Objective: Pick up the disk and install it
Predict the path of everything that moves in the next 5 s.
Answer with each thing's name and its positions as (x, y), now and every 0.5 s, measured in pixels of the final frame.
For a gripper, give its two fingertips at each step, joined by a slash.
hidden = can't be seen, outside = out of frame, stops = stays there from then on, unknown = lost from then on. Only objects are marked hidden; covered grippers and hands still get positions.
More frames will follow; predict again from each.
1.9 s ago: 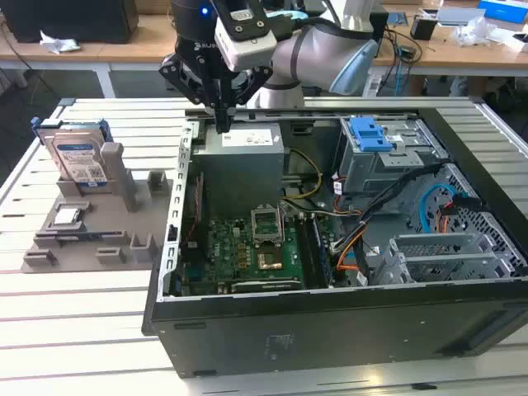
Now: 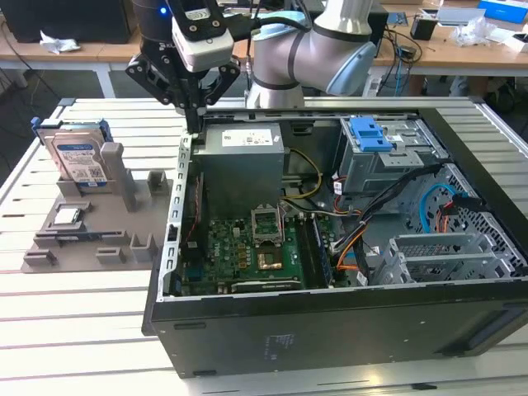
black two-finger gripper: (191, 133)/(197, 132) (187, 133)/(194, 132) (183, 133)/(190, 132) (180, 134)/(186, 132) (176, 134)/(183, 132) (171, 134)/(178, 132) (162, 134)/(169, 133) (155, 134)/(163, 133) (150, 134)/(157, 133) (144, 134)/(151, 133) (139, 134)/(146, 133)

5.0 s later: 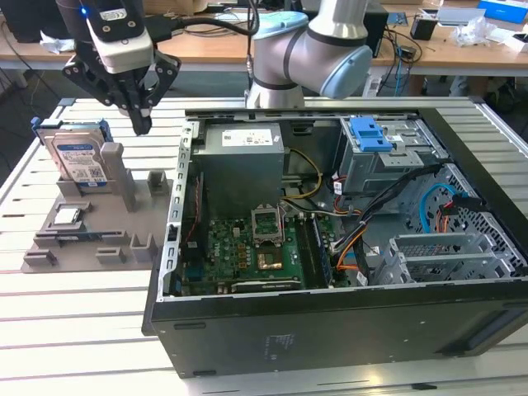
black two-finger gripper: (139, 134)/(146, 133) (134, 134)/(141, 133) (130, 135)/(137, 133) (126, 135)/(133, 134) (121, 135)/(128, 134) (116, 135)/(123, 134) (110, 136)/(118, 134) (105, 136)/(112, 134) (101, 136)/(108, 134) (94, 136)/(101, 133) (85, 135)/(93, 133)

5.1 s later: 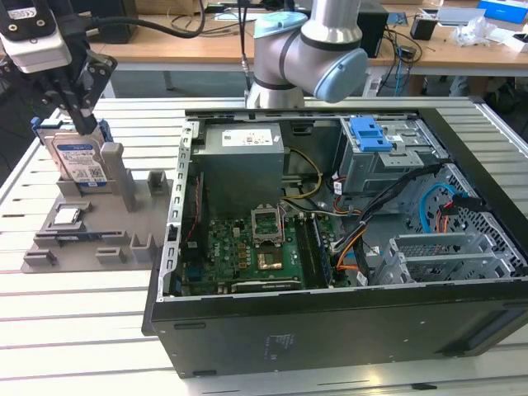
black two-finger gripper: (83, 134)/(91, 133) (75, 134)/(83, 132) (67, 133)/(75, 132) (60, 133)/(68, 131) (51, 132)/(59, 131) (43, 131)/(50, 130) (35, 130)/(42, 128) (28, 128)/(36, 126) (25, 125)/(32, 123) stops

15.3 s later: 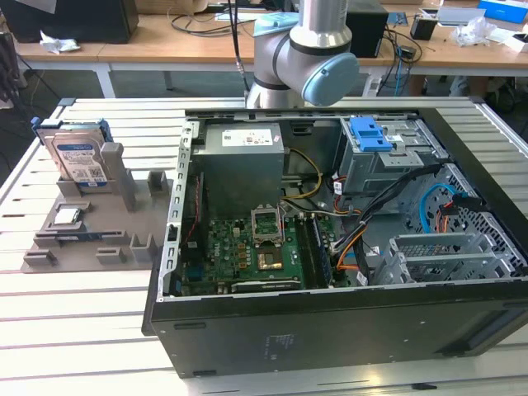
black two-finger gripper: (25, 125)/(27, 120) (24, 125)/(28, 120) (24, 125)/(29, 120) (21, 127)/(30, 118) (15, 132)/(34, 115) (9, 137)/(38, 111) (4, 142)/(42, 109) (1, 146)/(44, 109) (4, 144)/(42, 110) (8, 140)/(40, 113) (12, 136)/(38, 115)

